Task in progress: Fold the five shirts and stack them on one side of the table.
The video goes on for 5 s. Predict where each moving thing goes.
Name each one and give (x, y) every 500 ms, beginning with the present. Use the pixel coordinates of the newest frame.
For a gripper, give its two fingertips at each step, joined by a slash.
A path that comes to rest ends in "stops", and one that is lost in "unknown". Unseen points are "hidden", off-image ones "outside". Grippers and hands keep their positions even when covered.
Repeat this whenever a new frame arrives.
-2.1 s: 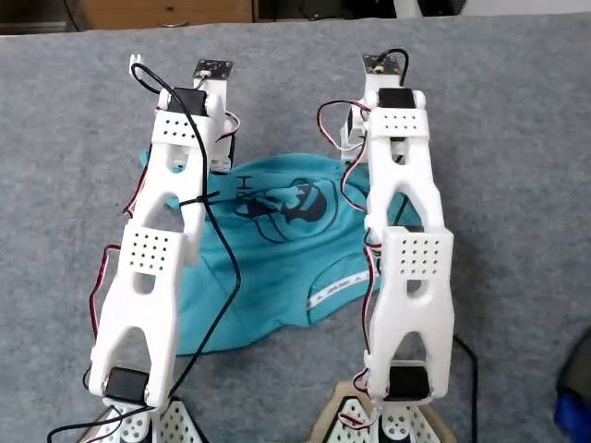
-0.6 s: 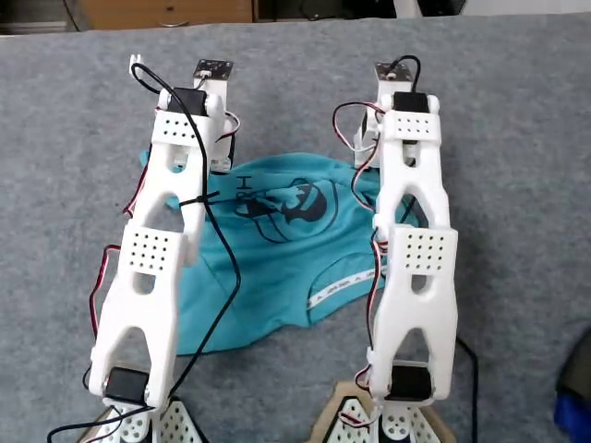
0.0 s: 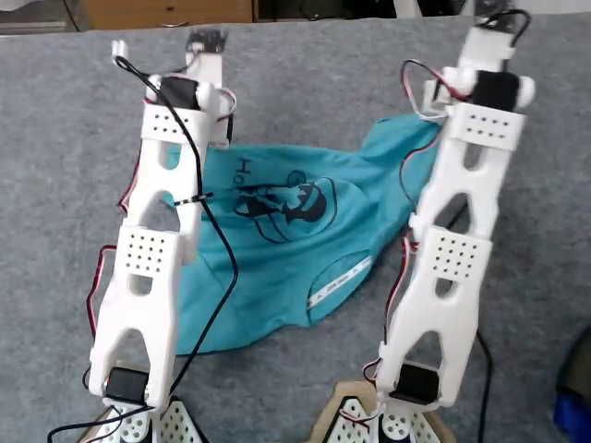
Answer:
teal printed T-shirt: (282, 231) (282, 231) (287, 241) (290, 246) (290, 246) (289, 243) stops
left gripper: (211, 169)/(203, 169) (208, 180)/(192, 180) (212, 211)/(180, 207) (220, 230)/(182, 230) (223, 248)/(187, 247) (220, 230)/(194, 230) (216, 212)/(201, 213) (224, 212)/(206, 212) (237, 225)/(209, 225) (231, 221)/(210, 221) (224, 217)/(212, 217)
right gripper: (443, 123)/(452, 125) (451, 120)/(460, 122) (448, 137)/(457, 139) (446, 146)/(455, 148) stops

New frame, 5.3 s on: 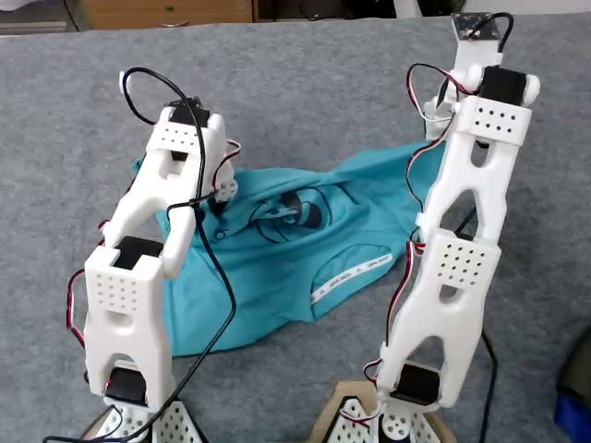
teal printed T-shirt: (288, 239) (301, 191) (314, 144) (349, 199) (342, 224) (313, 205) (295, 201) (279, 162) (279, 170) (279, 187) (279, 187)
left gripper: (220, 215)/(212, 214) (182, 139)/(170, 139) (145, 64)/(128, 63) (117, 138)/(98, 140) (145, 193)/(131, 197) (177, 163)/(166, 166) (188, 127)/(179, 131) (182, 65)/(173, 70) (182, 94)/(168, 99) (191, 118)/(159, 126) (186, 117)/(160, 128)
right gripper: (445, 146)/(454, 148) (475, 86)/(488, 87) (505, 26)/(522, 26) (559, 68)/(568, 71) (512, 51)/(522, 51) (431, 24)/(444, 22) (379, 48)/(390, 46) (385, 13)/(395, 12) (384, 29)/(397, 28) (377, 98)/(403, 98) (373, 111)/(395, 111)

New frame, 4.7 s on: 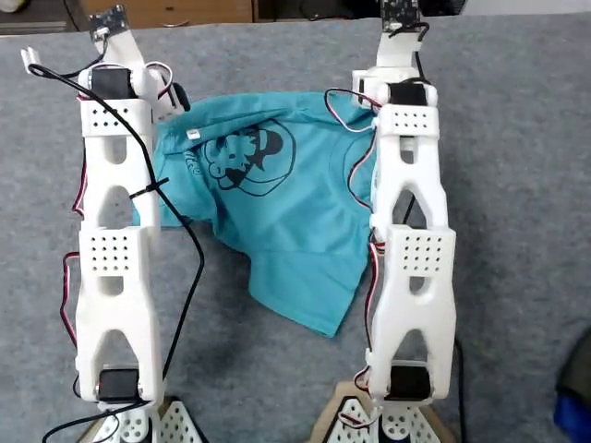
left gripper: (188, 110)/(157, 122) (185, 122)/(162, 132) (180, 130)/(165, 136) (177, 131)/(166, 136) (178, 133)/(167, 138) (179, 136)/(168, 141) (187, 135)/(170, 144) (190, 143)/(178, 149) (186, 140)/(176, 145) (190, 134)/(175, 145) (193, 138)/(179, 149)
right gripper: (375, 109)/(401, 109) (372, 113)/(392, 113) (371, 114)/(385, 114) stops

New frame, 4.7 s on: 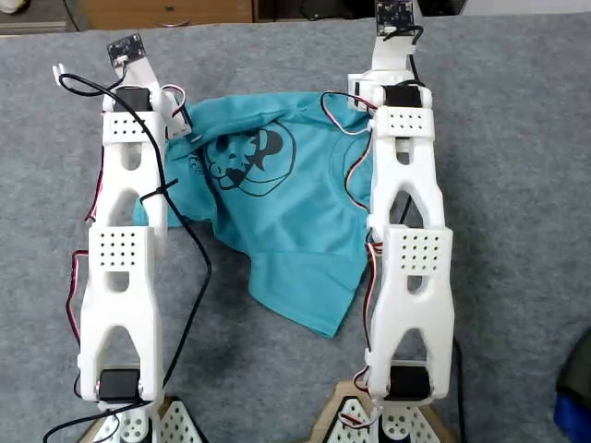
teal printed T-shirt: (279, 187) (279, 187) (279, 187) (277, 192) (275, 196) (274, 201) (275, 208) (276, 214) (278, 219) stops
left gripper: (192, 132)/(175, 146) (194, 142)/(182, 151) (188, 144)/(179, 149) (170, 148)/(161, 152) (151, 152)/(142, 156) (147, 159)/(137, 163) (155, 175)/(145, 177) (151, 188)/(142, 188) (149, 193)/(140, 192) (151, 203)/(143, 201) (146, 222)/(137, 220)
right gripper: (371, 114)/(380, 114) (371, 114)/(380, 114) (371, 114)/(380, 114) (366, 115)/(375, 115) (360, 117)/(369, 116) (359, 142)/(369, 141) (361, 197)/(370, 195) (360, 240)/(370, 236) (362, 277)/(371, 274) (359, 299)/(367, 296) (357, 304)/(367, 300)

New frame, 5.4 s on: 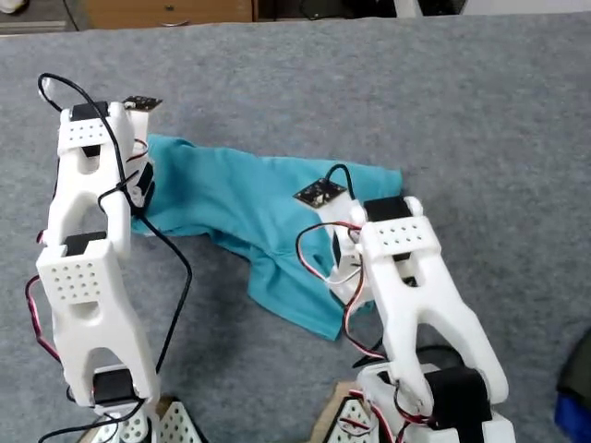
teal printed T-shirt: (276, 222) (276, 223) (276, 223) (280, 211) (279, 208) (279, 208) (283, 205) stops
left gripper: (142, 216)/(133, 214) (175, 154)/(125, 162) (193, 162)/(175, 165) (183, 157)/(173, 159) (181, 133)/(165, 137) (172, 162)/(160, 162) (153, 203)/(140, 202) (155, 227)/(142, 227) (155, 236)/(142, 237) stops
right gripper: (356, 307)/(372, 300) (362, 272)/(392, 261) (349, 199)/(377, 194) (376, 187)/(394, 187) (388, 159)/(408, 157) (338, 177)/(360, 170) (311, 246)/(332, 236) (302, 254)/(323, 244) (294, 262)/(316, 252) (287, 271)/(311, 262) (289, 282)/(309, 275)

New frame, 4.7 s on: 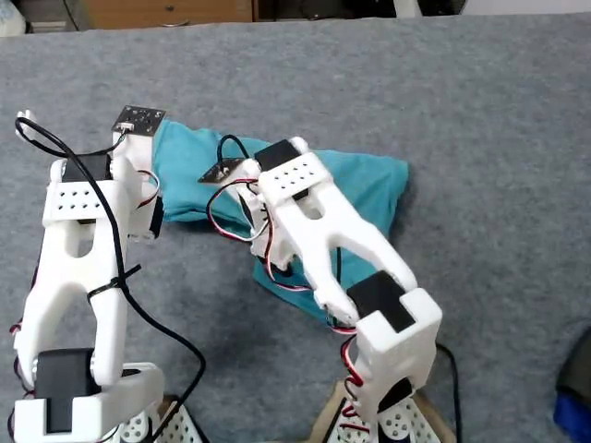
teal printed T-shirt: (286, 205) (286, 204) (286, 204) (284, 199) (282, 193) (279, 186) (281, 190) (282, 191) (282, 191) (281, 189) (279, 185)
right gripper: (284, 274)/(309, 266) (292, 288)/(309, 281) (300, 302)/(309, 297) (311, 274)/(319, 269) (322, 235)/(331, 231) (334, 197)/(343, 193) (337, 181)/(353, 175) (326, 227)/(344, 215) (307, 270)/(324, 253) (300, 247)/(314, 235) (301, 220)/(312, 212)

